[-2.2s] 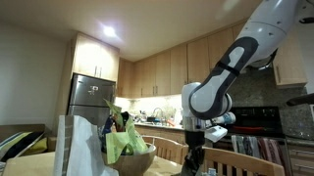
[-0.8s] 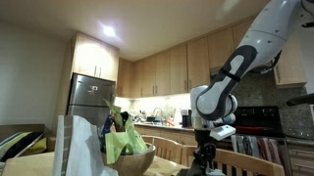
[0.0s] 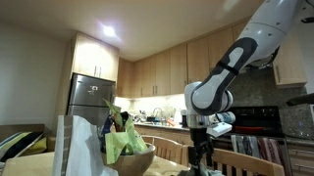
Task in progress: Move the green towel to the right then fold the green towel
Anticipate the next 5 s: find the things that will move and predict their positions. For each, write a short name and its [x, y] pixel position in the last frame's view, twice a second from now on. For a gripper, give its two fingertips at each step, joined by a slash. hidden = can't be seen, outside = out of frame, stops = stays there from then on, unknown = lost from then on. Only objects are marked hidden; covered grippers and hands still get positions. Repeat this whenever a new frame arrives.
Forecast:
gripper: [210, 166]/[199, 174] [199, 162]/[189, 172] [190, 167]/outside [182, 173]/outside [183, 173]/outside outside outside outside outside outside outside

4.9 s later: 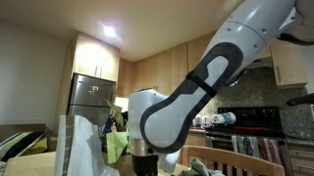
green towel: [200, 170] [200, 170] [200, 170] [200, 170] [200, 170] [200, 170] [200, 170] [200, 170] [197, 170] [186, 171] [186, 169]
gripper: outside outside outside outside outside outside outside outside outside [157, 165]/[157, 166] [176, 155]/[176, 156]

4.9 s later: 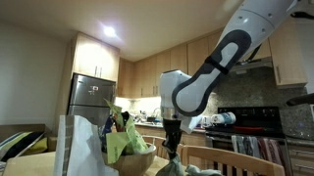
green towel: [185, 169] [190, 169] [192, 170] [195, 170] [198, 172] [193, 173] [191, 174] stops
gripper: [173, 156]/[173, 156] [194, 158]/[194, 158] [199, 161]/[199, 162] [207, 162]/[207, 163] [220, 171]/[220, 171] outside outside outside outside [214, 173]/outside [210, 162]/[206, 174]

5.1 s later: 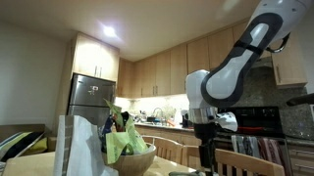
gripper: [213, 165]/outside outside outside outside outside outside outside outside outside outside outside

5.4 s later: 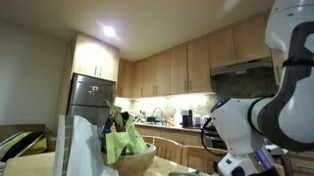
green towel: [189, 174] [189, 174] [189, 174] [189, 174] [189, 174] [190, 174] [195, 174] [201, 172] [192, 174] [190, 174] [190, 174]
gripper: outside outside outside outside outside outside [207, 171]/[207, 171] [199, 164]/[199, 164] outside outside [189, 172]/outside

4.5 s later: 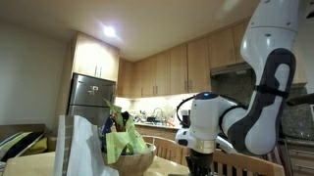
gripper: outside [188, 170]/outside [185, 148]/[199, 165] [192, 163]/outside outside outside outside outside outside outside outside

